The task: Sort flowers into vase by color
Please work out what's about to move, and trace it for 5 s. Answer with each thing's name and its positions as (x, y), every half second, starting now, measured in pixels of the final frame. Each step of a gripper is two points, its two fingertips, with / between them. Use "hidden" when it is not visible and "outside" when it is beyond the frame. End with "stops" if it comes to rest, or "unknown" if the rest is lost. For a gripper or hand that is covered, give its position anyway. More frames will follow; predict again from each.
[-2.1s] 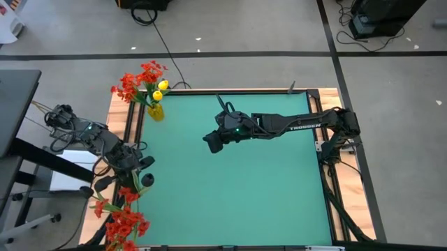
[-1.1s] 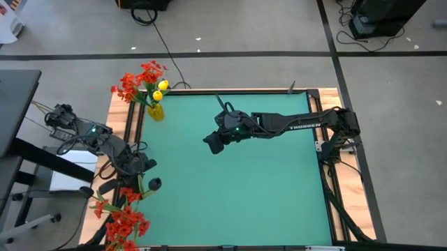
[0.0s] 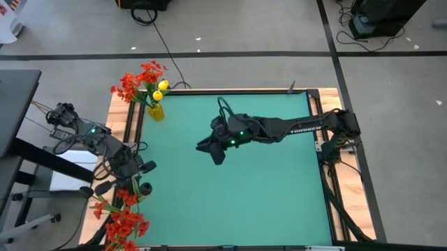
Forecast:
red flower stem with green leaves: (119, 204) (113, 204) (107, 203) (107, 203) (109, 205) (110, 207) stops
robot's left gripper: (139, 202)/(139, 202) (124, 200)/(124, 200) (98, 195)/(98, 195) (100, 201)/(99, 201) (103, 205)/(103, 205) (110, 208)/(109, 208) (119, 206)/(109, 208) (117, 194)/(100, 199) (124, 191)/(107, 198) (136, 154)/(126, 167) (158, 147)/(156, 153)
robot's right gripper: (196, 149)/(197, 146) (202, 147)/(205, 145) (204, 142)/(208, 141) (205, 143)/(208, 143) (205, 142)/(208, 142) (204, 143)/(208, 143) (204, 145)/(207, 144) (203, 144)/(207, 143) (201, 143)/(205, 142) (201, 140)/(204, 137) (212, 115)/(212, 115)

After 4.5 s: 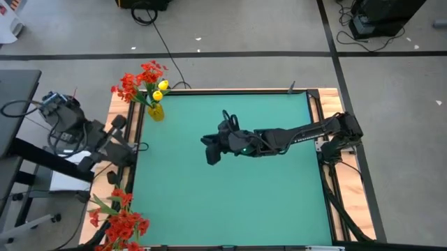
robot's left gripper: (136, 154)/(126, 167) (158, 147)/(156, 153) (181, 126)/(181, 127) (179, 136)/(179, 136) (178, 147)/(178, 147) (175, 145)/(175, 146) (173, 148)/(173, 149) (172, 148)/(172, 148) (168, 148)/(168, 148) (171, 147)/(171, 147) (172, 148)/(172, 148)
robot's right gripper: (201, 140)/(204, 137) (212, 115)/(212, 115) (228, 108)/(228, 107) (237, 116)/(237, 116) (244, 127)/(244, 127) (259, 126)/(259, 126) (270, 132)/(270, 132) (275, 140)/(275, 140) (281, 141)/(281, 141) (279, 144)/(279, 144) (279, 146)/(279, 146)

